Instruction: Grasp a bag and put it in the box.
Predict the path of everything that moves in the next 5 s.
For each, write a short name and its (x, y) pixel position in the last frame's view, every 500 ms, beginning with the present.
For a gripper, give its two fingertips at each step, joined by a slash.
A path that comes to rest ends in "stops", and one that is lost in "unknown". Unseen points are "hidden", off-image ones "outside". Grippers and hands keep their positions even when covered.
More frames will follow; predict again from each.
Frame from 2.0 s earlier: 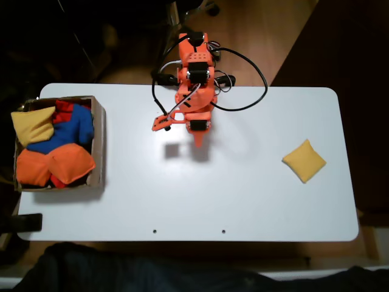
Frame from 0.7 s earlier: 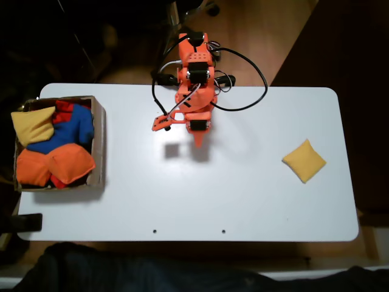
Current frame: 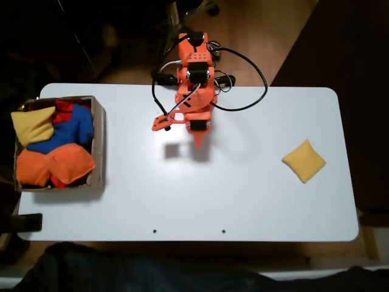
gripper: (198, 147)/(198, 147) (198, 147)/(198, 147) (198, 147)/(198, 147) (198, 147)/(198, 147) (200, 147)/(200, 147) (204, 147)/(204, 147) (207, 150)/(207, 150) (221, 148)/(221, 148) (236, 150)/(236, 150) (252, 157)/(252, 157) (272, 165)/(272, 165)

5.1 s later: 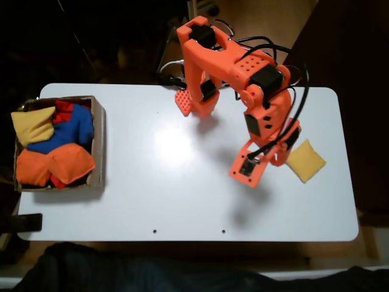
gripper: (277, 165)/(277, 165) (301, 161)/(301, 161) (313, 163)/(313, 163) (311, 160)/(318, 161) (301, 155)/(328, 161) (294, 155)/(324, 164) (295, 156)/(324, 165) (294, 151)/(323, 161) (294, 152)/(323, 162) (292, 153)/(321, 163) (294, 159)/(318, 168)

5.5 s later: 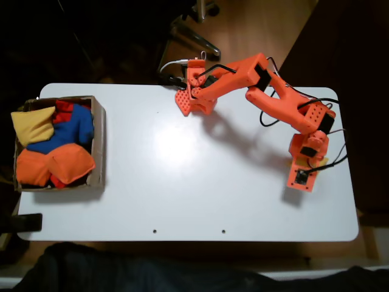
yellow bean bag: (306, 162) (304, 162) (298, 160) (292, 159) (281, 157) (255, 151) (213, 148) (151, 133) (106, 114) (74, 100) (59, 101)
gripper: (296, 161)/(306, 163) (296, 159)/(300, 161) (293, 157)/(295, 158) (292, 159)/(294, 159) (280, 150)/(281, 151) (251, 141)/(252, 142) (213, 142)/(213, 143) (157, 130)/(156, 130) (110, 105)/(109, 106) (80, 89)/(79, 89) (52, 86)/(50, 86)

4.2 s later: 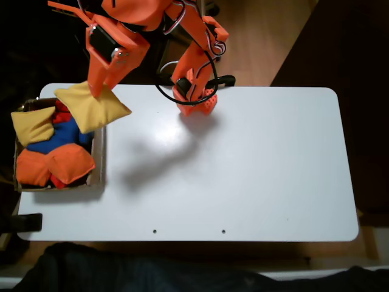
yellow bean bag: (92, 106) (62, 95) (58, 105) (53, 115) (53, 122) (60, 124) (69, 122) stops
gripper: (99, 98)/(98, 98) (68, 87)/(66, 87) (43, 88)/(41, 88) (43, 106)/(42, 106) (52, 115)/(45, 117) (55, 115)/(38, 122) (71, 111)/(48, 122) (94, 113)/(71, 124) (131, 123)/(109, 135) (171, 128)/(158, 140) (193, 133)/(189, 143)

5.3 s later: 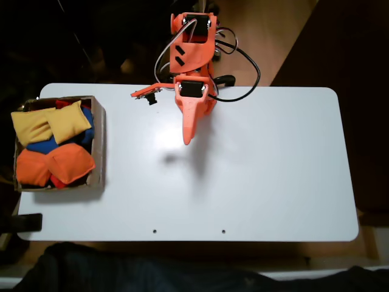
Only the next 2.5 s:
gripper: (191, 138)/(186, 148) (191, 149)/(186, 161) (198, 152)/(198, 156) (201, 152)/(201, 152) (200, 148)/(200, 148) (197, 148)/(197, 148)

